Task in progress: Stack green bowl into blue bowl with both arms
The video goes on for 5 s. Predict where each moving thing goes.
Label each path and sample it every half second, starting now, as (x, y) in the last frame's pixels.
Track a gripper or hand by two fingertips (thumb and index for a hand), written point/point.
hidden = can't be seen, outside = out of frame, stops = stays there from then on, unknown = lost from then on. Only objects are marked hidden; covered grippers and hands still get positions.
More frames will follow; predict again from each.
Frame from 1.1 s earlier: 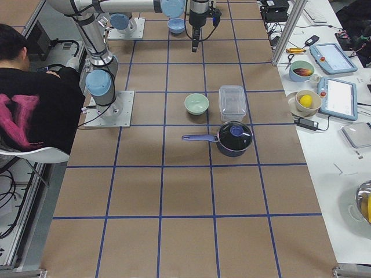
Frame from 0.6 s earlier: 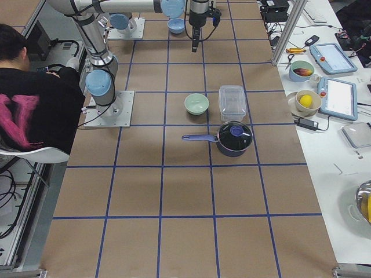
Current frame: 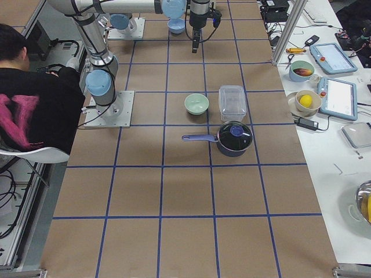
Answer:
green bowl: (197, 104) (197, 104) (197, 104) (197, 104) (197, 103) (198, 102) (202, 97) (208, 89) (209, 77) (210, 63) (210, 51)
blue bowl: (176, 25) (176, 25) (176, 25) (179, 24) (186, 29) (196, 38) hidden hidden hidden hidden (203, 58)
hand on the left: (47, 72)/(50, 71) (46, 72)/(50, 70) (45, 72)/(49, 70) (45, 72)/(49, 70) (45, 72)/(49, 70) (45, 72)/(49, 70) (45, 72)/(49, 70) (45, 72)/(49, 69) outside (45, 79)/(50, 79) (47, 75)/(49, 72)
robot's left gripper: (189, 0)/(190, 8) (179, 19)/(179, 27) (175, 28)/(175, 33) (178, 31)/(178, 32) (190, 29)/(190, 29) (202, 40)/(202, 40) (204, 55)/(205, 55) (205, 59)/(205, 60) (208, 46)/(209, 53) (210, 12)/(211, 20) outside
robot's right gripper: (195, 41)/(194, 53) (201, 58)/(199, 70) (206, 87)/(204, 100) (203, 101)/(201, 113) (199, 106)/(198, 118) (198, 111)/(198, 115) (203, 109)/(203, 110) (209, 99)/(209, 99) (210, 88)/(210, 88) (212, 71)/(212, 72) (212, 58)/(212, 59)

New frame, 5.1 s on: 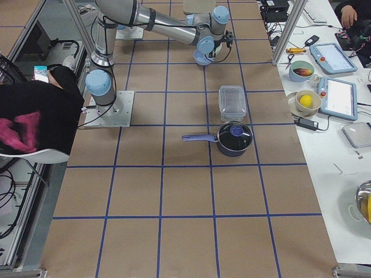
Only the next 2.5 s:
green bowl: (210, 47) (207, 52) (204, 55) stops
hand on the right: (356, 20)/(351, 27) (329, 14)/(324, 14) (310, 9)/(306, 6) stops
robot's right gripper: (211, 56)/(211, 57) (206, 57)/(206, 57) (205, 58)/(205, 59) (211, 50)/(210, 60) (209, 47)/(209, 59) (204, 42)/(204, 54)

